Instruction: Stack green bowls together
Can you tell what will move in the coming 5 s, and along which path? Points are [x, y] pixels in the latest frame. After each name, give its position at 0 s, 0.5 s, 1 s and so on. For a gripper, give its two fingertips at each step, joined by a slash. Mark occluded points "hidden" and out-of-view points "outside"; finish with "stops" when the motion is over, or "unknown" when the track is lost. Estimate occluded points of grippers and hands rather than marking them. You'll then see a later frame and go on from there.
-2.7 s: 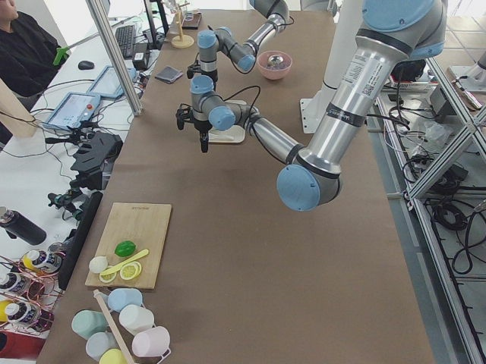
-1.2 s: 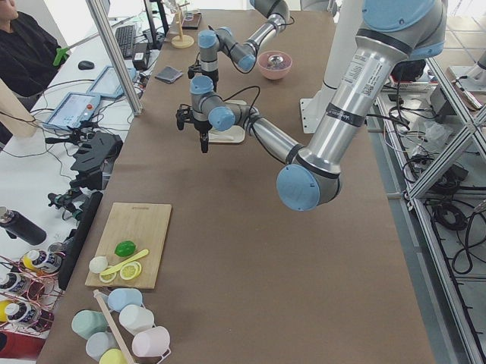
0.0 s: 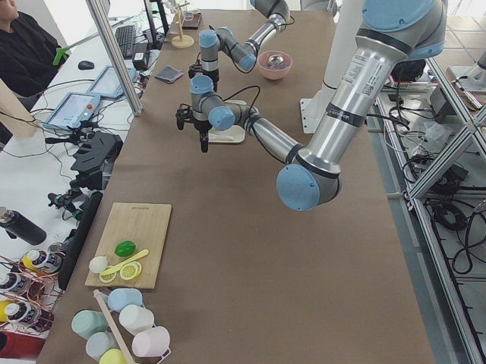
robot's left gripper: [205, 152]/[204, 136] [205, 152]/[204, 137] [205, 153]/[204, 137] [204, 152]/[204, 136] [203, 153]/[203, 137] [195, 167]/[196, 150] [184, 192]/[187, 173] [185, 215]/[187, 193] [193, 233]/[194, 209] [205, 256]/[203, 230] [208, 262]/[206, 236]
robot's right gripper: [215, 105]/[215, 105] [215, 106]/[215, 105] [214, 107]/[216, 103] [215, 102]/[218, 94] [217, 79]/[221, 73] [216, 58]/[218, 51] [217, 37]/[217, 30] [227, 22]/[225, 15] [235, 14]/[234, 8] stops

